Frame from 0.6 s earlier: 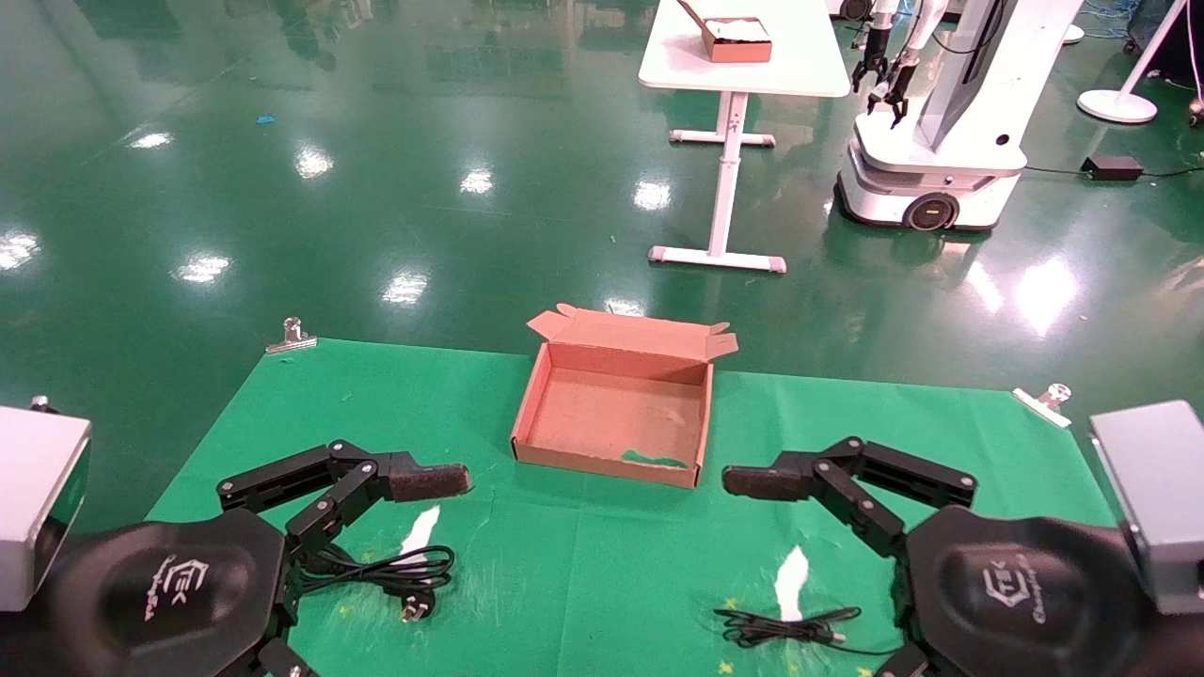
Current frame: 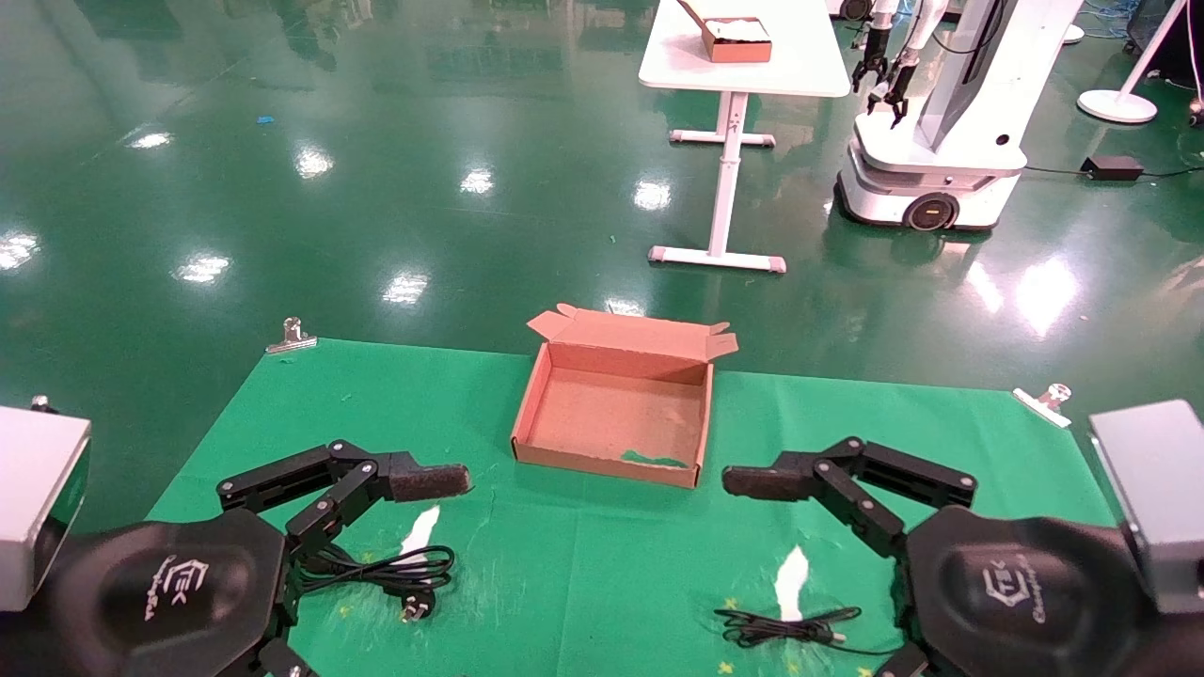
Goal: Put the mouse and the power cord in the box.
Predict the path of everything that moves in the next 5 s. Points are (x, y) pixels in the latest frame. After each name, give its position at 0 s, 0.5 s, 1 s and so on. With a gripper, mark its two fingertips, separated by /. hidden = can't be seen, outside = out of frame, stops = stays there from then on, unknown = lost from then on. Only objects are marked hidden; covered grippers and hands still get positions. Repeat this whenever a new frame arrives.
black coiled power cord: (380, 575) (380, 575) (380, 575) (380, 575) (380, 575) (381, 577) (381, 576) (379, 530) (425, 177) (372, 173) (420, 257)
black wired mouse: (910, 626) (910, 626) (910, 626) (910, 626) (910, 626) (909, 624) (906, 616) (892, 583) (730, 325) (639, 407) (628, 425)
robot's left gripper: outside/(460, 546) outside/(445, 597) (366, 617)/(384, 538) (349, 616)/(369, 541) (342, 617)/(363, 546) (352, 607)/(368, 554) (361, 592)/(368, 569) (387, 512)/(386, 502) (418, 225)/(412, 218) (371, 182)/(364, 175) (414, 282)/(409, 274)
robot's right gripper: (742, 664)/(749, 504) outside/(808, 575) (826, 657)/(810, 571) (811, 636)/(792, 557) (811, 631)/(793, 561) (802, 618)/(792, 575) (796, 603)/(792, 589) (800, 523)/(800, 517) (741, 312)/(742, 306) (656, 367)/(657, 362) (663, 364)/(666, 357)

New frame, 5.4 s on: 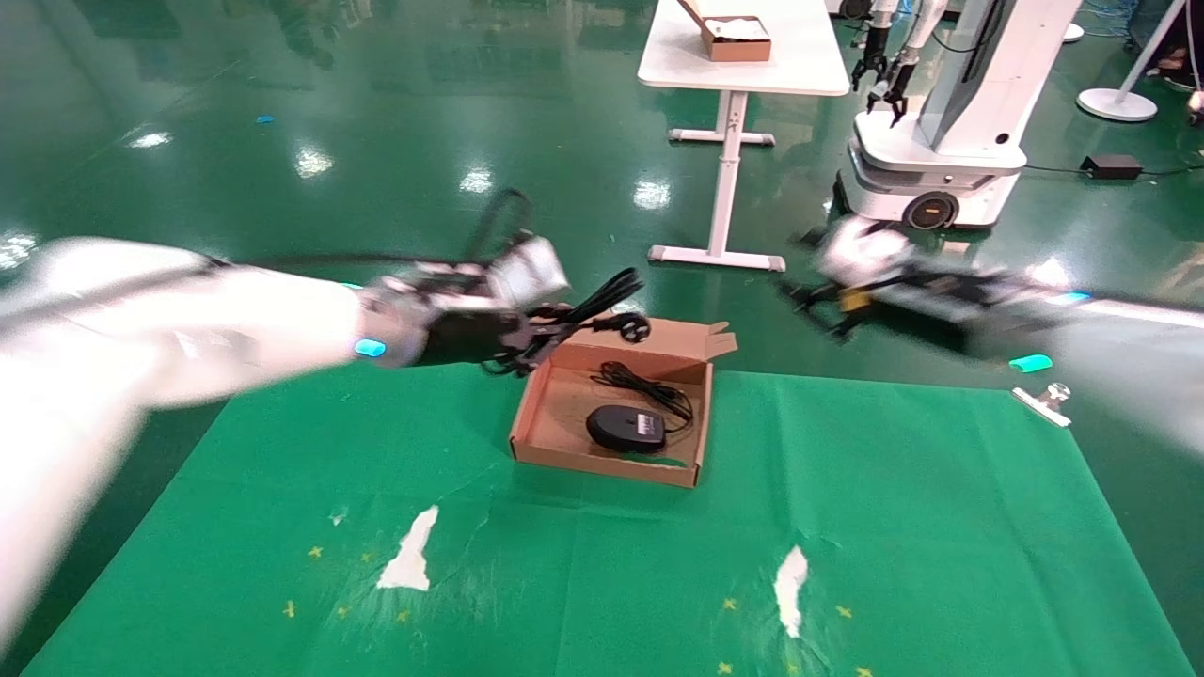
black coiled power cord: (579, 322) (662, 320) (640, 414) (636, 408) (638, 399) stops
robot's left gripper: (556, 337)/(553, 328) (645, 342)/(645, 333) (650, 353)/(648, 336) (645, 404)/(631, 361) (611, 451)/(582, 376) (543, 526)/(517, 416) (457, 668)/(454, 502) outside/(449, 511) (452, 675)/(451, 506) stops
robot's right gripper: (762, 279)/(772, 259) (894, 269)/(922, 188) (902, 300)/(936, 190) (866, 351)/(897, 236) (822, 418)/(848, 299) (776, 514)/(795, 382) (736, 641)/(746, 480) (732, 657)/(741, 491) (734, 648)/(744, 485) stops

